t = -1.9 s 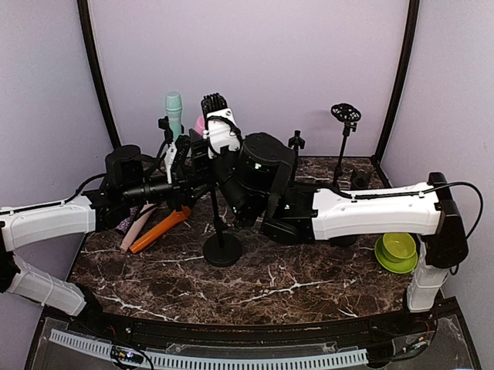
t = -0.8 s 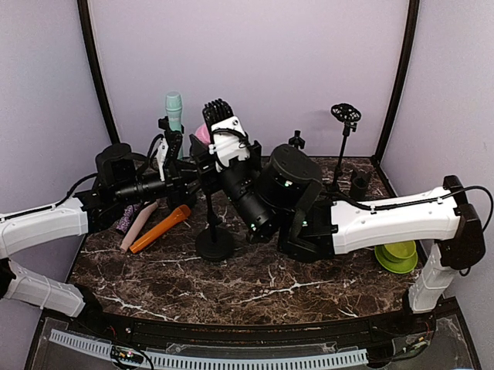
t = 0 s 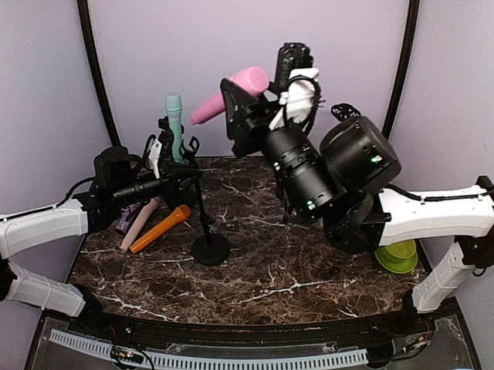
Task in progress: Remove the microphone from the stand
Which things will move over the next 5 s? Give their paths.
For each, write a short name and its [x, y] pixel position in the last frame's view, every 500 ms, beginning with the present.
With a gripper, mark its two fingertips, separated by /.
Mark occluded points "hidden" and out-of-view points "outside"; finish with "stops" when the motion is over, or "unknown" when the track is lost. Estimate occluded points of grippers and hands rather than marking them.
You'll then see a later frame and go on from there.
pink microphone: [232, 93] [262, 107] [287, 121] [270, 138] [267, 139] [239, 145] [191, 165] [166, 185] [163, 191] [157, 199] [149, 209]
black microphone stand with U-shaped clip: [204, 211] [207, 206] [210, 201] [220, 193] stops
robot's left gripper: [195, 169]/[199, 173] [201, 167]/[205, 172] [214, 159]/[218, 163] [221, 154]/[224, 158] [215, 152]/[223, 166] [184, 164]/[193, 184] [171, 187]/[172, 208] [169, 198]/[169, 213] [169, 202]/[169, 212] [130, 205]/[134, 209] [133, 223]/[138, 226]
robot's right gripper: [224, 82]/[248, 78] [282, 74]/[303, 76] [295, 105]/[312, 107] [273, 120]/[292, 120] [272, 120]/[290, 120] [256, 120]/[273, 119] [186, 147]/[204, 141] [157, 174]/[174, 167] [157, 173]/[183, 164] [201, 144]/[227, 139] [215, 160]/[236, 156]

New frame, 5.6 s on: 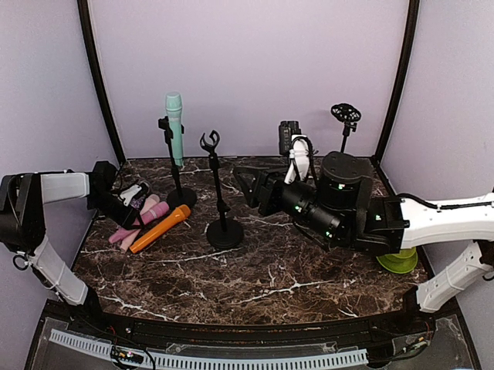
pink microphone: [140, 221] [144, 227] stops
black microphone stand with U-shaped clip: [220, 197] [220, 197] [220, 197] [220, 197] [220, 197] [220, 197] [219, 197] [208, 194] [194, 194] [188, 193] [187, 188]
robot's left gripper: [135, 221]/[142, 226] [135, 221]/[142, 225] [139, 207]/[146, 211] [161, 198]/[164, 205] [178, 194]/[179, 201] [173, 198]/[173, 206] [171, 201]/[171, 211] [178, 202]/[178, 214] [185, 211]/[178, 225] [187, 218]/[180, 227] [184, 224]/[182, 227]
robot's right gripper: [236, 169]/[254, 167] [244, 173]/[262, 171] [238, 201]/[254, 198] [226, 217]/[242, 210] [210, 192]/[227, 185] [215, 183]/[226, 178] [214, 180]/[217, 178] [205, 178]/[208, 177] [190, 172]/[192, 171] [184, 169]/[186, 168] [182, 163]/[185, 162]

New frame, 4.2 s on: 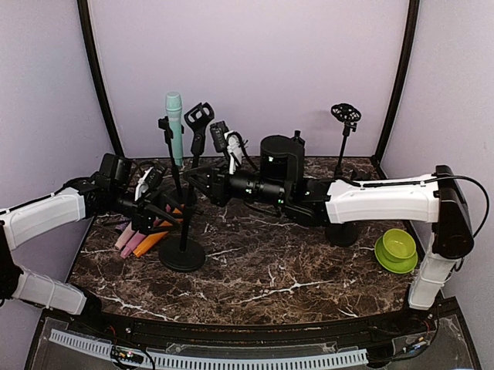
black microphone stand with U-shaped clip: [189, 197] [187, 191] [186, 185] [185, 181] [184, 176] [183, 174] [181, 170] [179, 164] [179, 162] stops
robot's left gripper: [187, 214]/[179, 226] [185, 224]/[182, 228] [185, 219]/[183, 221] [186, 209]/[185, 211] [184, 209]/[182, 210] [183, 210]/[181, 212] [182, 211]/[180, 214] [180, 202]/[178, 207] [183, 194]/[181, 200] stops
robot's right gripper: [186, 174]/[188, 173] [183, 165]/[185, 164] [183, 157]/[195, 151] [192, 180]/[206, 165] [199, 206]/[207, 187] [192, 194]/[196, 183] [191, 189]/[193, 185] [186, 191]/[188, 188] [188, 185]/[186, 186] [206, 169]/[213, 156] [189, 199]/[199, 175]

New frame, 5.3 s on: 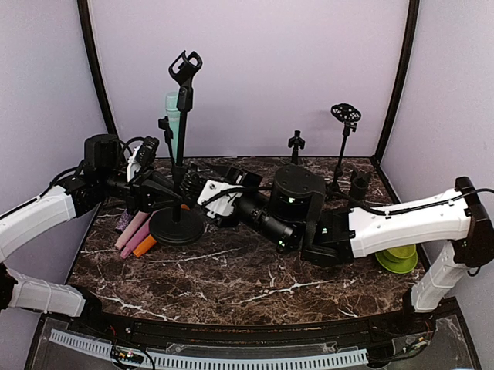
black microphone stand with U-shaped clip: [180, 160] [180, 161] [176, 160] [175, 159] [178, 160] [178, 160] [177, 163] [177, 189] [177, 193] [177, 193] [192, 195]
robot's left gripper: [184, 196]/[181, 200] [184, 198]/[181, 201] [183, 198]/[180, 202] [184, 194]/[182, 199] [185, 195]/[183, 200] [184, 196]/[183, 201] [184, 198]/[182, 202] [183, 202]/[181, 207] [183, 198]/[181, 203] [183, 201]/[181, 205] [187, 180]/[181, 210]
robot's right gripper: [193, 186]/[204, 165] [190, 180]/[196, 167] [190, 175]/[192, 172] [193, 177]/[193, 177] [198, 184]/[207, 163] [188, 178]/[199, 155] [187, 181]/[190, 174] [189, 188]/[192, 181] [185, 184]/[197, 157] [172, 177]/[176, 168] [186, 182]/[189, 177]

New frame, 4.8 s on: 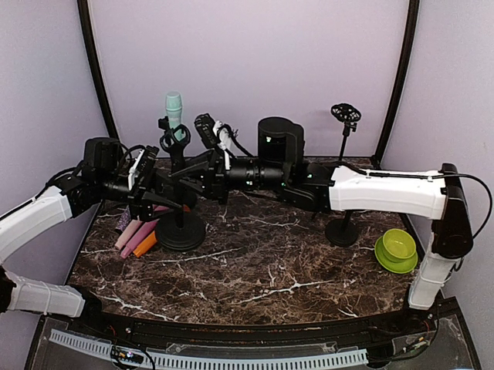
black microphone stand with U-shaped clip: [179, 196] [223, 194] [245, 171] [260, 160] stops
robot's left gripper: [186, 192]/[181, 209] [169, 172]/[170, 194] [157, 168]/[159, 187] [154, 166]/[156, 186] [154, 166]/[155, 186] [154, 167]/[154, 188] stops
robot's right gripper: [175, 177]/[178, 171] [223, 165]/[228, 162] [241, 140]/[246, 137] [243, 142]/[269, 130] [253, 107]/[280, 100] [252, 95]/[277, 89] [256, 120]/[278, 112] [254, 116]/[277, 107] [253, 96]/[276, 89] [255, 111]/[276, 103] [258, 88]/[280, 83]

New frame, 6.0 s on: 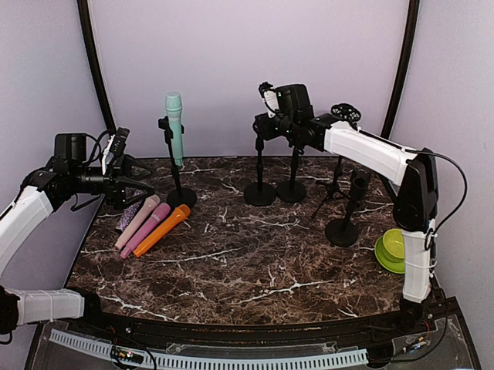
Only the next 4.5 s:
mint green microphone: [175, 127] [175, 127] [175, 127] [175, 127] [177, 126] [181, 125] [185, 124] [191, 112] [202, 108] [216, 126]
black microphone stand with clamp holder: [176, 170] [176, 170] [176, 170] [176, 170] [177, 169] [178, 169] [179, 169] [187, 160] [201, 160] [213, 184]
robot's left gripper: [155, 172]/[153, 190] [153, 171]/[154, 187] [138, 174]/[147, 181] [141, 184]/[150, 191] [162, 152]/[167, 158] [172, 153]/[173, 158] [179, 154]/[180, 157] [183, 151]/[183, 152] [201, 130]/[201, 132] [218, 171]/[217, 173]
robot's right gripper: [258, 123]/[275, 118] [245, 107]/[274, 97] [186, 137]/[209, 118] [172, 154]/[191, 137] [194, 160]/[215, 140] [216, 154]/[239, 136] [220, 158]/[244, 142] [229, 154]/[253, 140] [240, 163]/[265, 148] [256, 163]/[284, 147]

